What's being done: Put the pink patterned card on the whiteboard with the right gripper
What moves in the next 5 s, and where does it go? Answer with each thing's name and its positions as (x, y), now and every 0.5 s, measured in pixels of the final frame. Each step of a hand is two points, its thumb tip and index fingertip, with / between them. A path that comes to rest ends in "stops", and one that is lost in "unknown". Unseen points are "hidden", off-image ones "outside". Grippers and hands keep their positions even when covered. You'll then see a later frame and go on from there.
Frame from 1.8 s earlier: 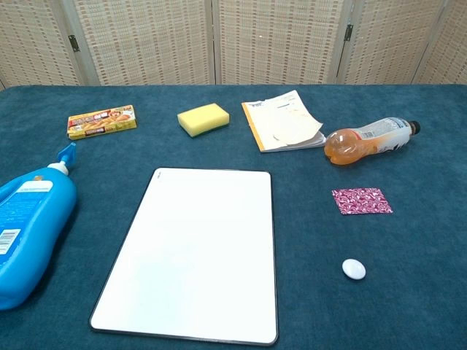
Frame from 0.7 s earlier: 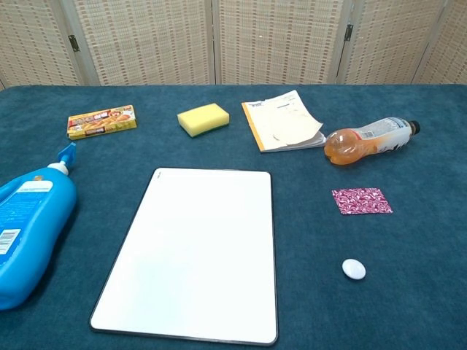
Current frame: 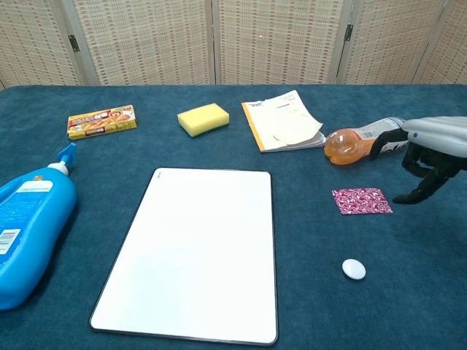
pink patterned card: (362, 201) (362, 201) (362, 201) (362, 201) (362, 202) (364, 203) (366, 204) (366, 204) (301, 195) (236, 196) (216, 214)
right robot hand: (394, 200)/(372, 157) (380, 216)/(360, 179) (374, 217)/(357, 183) (369, 218)/(354, 186) (370, 218)/(356, 187) (372, 218)/(359, 189) (375, 218)/(363, 190) (375, 218)/(363, 190) (312, 209)/(298, 180) (246, 208)/(233, 180) (229, 216)/(203, 163)

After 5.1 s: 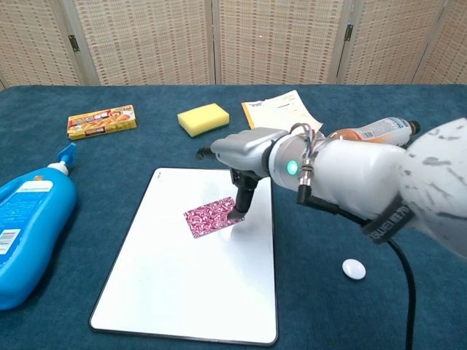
round white magnet: (354, 269) (354, 269) (354, 269) (354, 269) (354, 269) (354, 269) (342, 254) (284, 234) (231, 217) (216, 211) (214, 212)
right robot hand: (228, 217)/(198, 157) (293, 210)/(261, 170) (362, 251)/(322, 217) (382, 281)/(342, 251) (371, 283)/(343, 259) (365, 279)/(346, 259) (352, 264)/(336, 245) (292, 243)/(279, 224) (238, 225)/(227, 208) (224, 215)/(211, 199) (235, 198)/(210, 171)

